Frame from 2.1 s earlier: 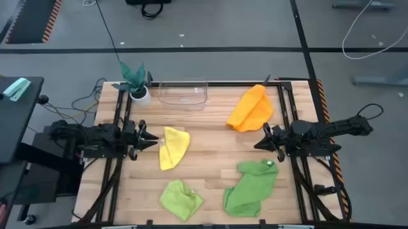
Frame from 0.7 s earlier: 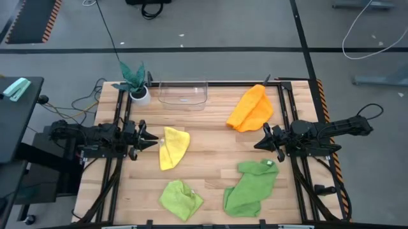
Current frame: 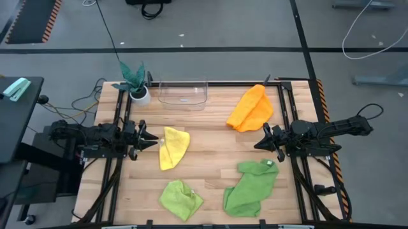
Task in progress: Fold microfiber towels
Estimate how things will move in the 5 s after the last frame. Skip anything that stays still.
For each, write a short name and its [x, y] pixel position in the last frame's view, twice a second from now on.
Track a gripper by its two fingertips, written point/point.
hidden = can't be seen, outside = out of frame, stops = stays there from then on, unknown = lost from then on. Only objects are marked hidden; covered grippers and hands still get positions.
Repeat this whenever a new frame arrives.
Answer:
robot's left gripper: [159, 139]/[158, 143] [159, 131]/[158, 133] [157, 123]/[156, 123] [162, 121]/[161, 121] [178, 118]/[178, 121] [192, 120]/[193, 123] [192, 121]/[193, 124] [193, 124]/[194, 127] [193, 127]/[194, 130] [193, 121]/[195, 124] [203, 124]/[204, 127]
robot's right gripper: [254, 147]/[253, 146] [254, 147]/[253, 146] [254, 147]/[253, 146] [256, 142]/[256, 142] [265, 118]/[265, 118] [285, 95]/[284, 95] [296, 77]/[297, 77] [286, 84]/[290, 82] [281, 103]/[285, 102] [269, 97]/[273, 96] [262, 92]/[265, 91]

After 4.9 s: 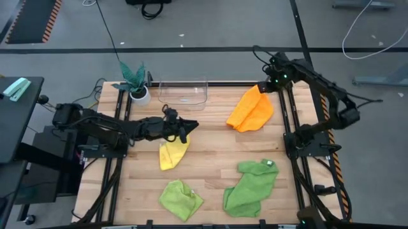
orange microfiber towel: [251, 111] [251, 111] [251, 111] [251, 111] [251, 111] [251, 111] [251, 111] [251, 111] [247, 114] [238, 117] [237, 122]
robot's left gripper: [198, 123]/[200, 125] [217, 131]/[218, 133] [217, 127]/[218, 130] [217, 127]/[218, 129] [217, 130]/[219, 132] [217, 130]/[218, 132] [217, 129]/[218, 131] [216, 127]/[218, 129] [213, 130]/[215, 132] [208, 126]/[210, 128] [210, 109]/[212, 110]
robot's right gripper: [263, 93]/[266, 92] [263, 86]/[266, 86] [262, 85]/[265, 85] [259, 78]/[262, 78] [261, 75]/[264, 75] [261, 87]/[264, 87] [261, 90]/[264, 90] [254, 94]/[255, 94] [237, 103]/[237, 103] [228, 90]/[228, 90] [238, 98]/[238, 98]

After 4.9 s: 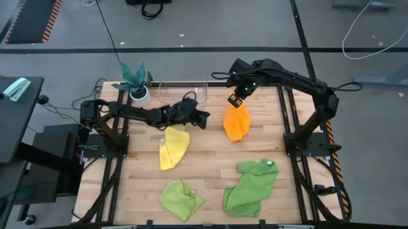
orange microfiber towel: [237, 120] [239, 132] [241, 142] [242, 148] [242, 146] [242, 143] [242, 139] [238, 121] [242, 118] [244, 123] [245, 129]
robot's left gripper: [208, 112]/[210, 114] [210, 103]/[212, 105] [218, 123]/[218, 126] [234, 134]/[234, 136] [235, 135]/[235, 137] [236, 135]/[236, 136] [237, 131]/[237, 131] [227, 111]/[227, 111] [225, 107]/[225, 108] [224, 122]/[224, 122] [222, 117]/[224, 118]
robot's right gripper: [238, 96]/[238, 96] [239, 119]/[239, 119] [250, 136]/[250, 136] [253, 142]/[253, 142] [251, 133]/[251, 133] [250, 125]/[250, 125] [251, 115]/[251, 115] [257, 101]/[257, 101] [257, 100]/[257, 100] [256, 102]/[256, 102] [257, 114]/[257, 114]

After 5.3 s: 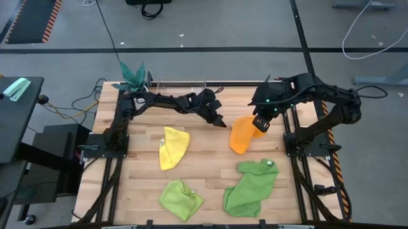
orange microfiber towel: [246, 132] [247, 135] [248, 136] [247, 121] [251, 106] [255, 104] [258, 101] [261, 101] [264, 101] [272, 100] [281, 105]
robot's left gripper: [223, 125]/[226, 126] [225, 121]/[228, 122] [228, 132]/[230, 134] [232, 138]/[234, 140] [240, 133]/[241, 133] [239, 112]/[241, 112] [241, 112]/[242, 112] [247, 126]/[246, 126] [248, 122]/[247, 124] [244, 119]/[245, 121] [242, 113]/[243, 115]
robot's right gripper: [257, 118]/[257, 118] [257, 123]/[257, 123] [256, 118]/[256, 118] [257, 96]/[257, 96] [261, 83]/[261, 83] [267, 76]/[267, 76] [267, 76]/[267, 76] [267, 76]/[267, 76] [279, 73]/[279, 73] [287, 73]/[287, 73] [299, 81]/[299, 81]

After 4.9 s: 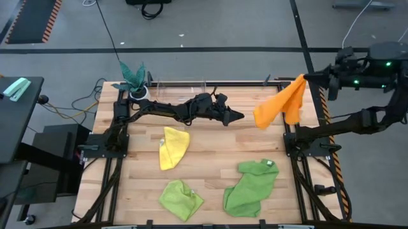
orange microfiber towel: [283, 104] [273, 108] [269, 102] [261, 98] [262, 96] [262, 95] [256, 95] [255, 94] [253, 93] [257, 92] [264, 95]
robot's left gripper: [243, 115]/[244, 116] [243, 114]/[244, 115] [246, 121]/[247, 122] [248, 125]/[248, 127] [247, 123]/[248, 125] [247, 120]/[248, 122] [247, 119]/[248, 120] [246, 113]/[247, 115] [245, 109]/[246, 110] [246, 106]/[246, 106] [244, 101]/[244, 101]
robot's right gripper: [301, 78]/[301, 78] [281, 84]/[281, 84] [275, 74]/[275, 74] [274, 70]/[274, 70] [275, 65]/[275, 65] [271, 66]/[271, 66] [264, 68]/[264, 68] [264, 67]/[264, 67] [256, 69]/[256, 69] [269, 63]/[269, 62] [287, 65]/[288, 64]

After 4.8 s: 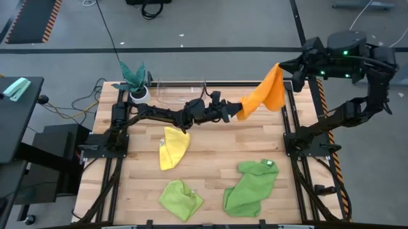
orange microfiber towel: [266, 94] [262, 97] [259, 105] [255, 107] [244, 107] [211, 108] [226, 106] [224, 110] [225, 104] [224, 101] [224, 99]
robot's left gripper: [245, 104]/[245, 104] [239, 96]/[239, 96] [234, 92]/[234, 92] [233, 94]/[233, 94] [232, 91]/[232, 91] [232, 92]/[232, 92] [230, 86]/[230, 86] [230, 86]/[230, 86] [229, 82]/[229, 82] [230, 79]/[230, 79] [230, 77]/[230, 77]
robot's right gripper: [280, 65]/[280, 65] [293, 74]/[294, 74] [292, 92]/[292, 91] [290, 95]/[290, 95] [289, 96]/[290, 95] [273, 111]/[274, 110] [248, 117]/[249, 115] [235, 119]/[237, 116] [231, 121]/[233, 118] [227, 120]/[229, 117] [235, 115]/[237, 112]

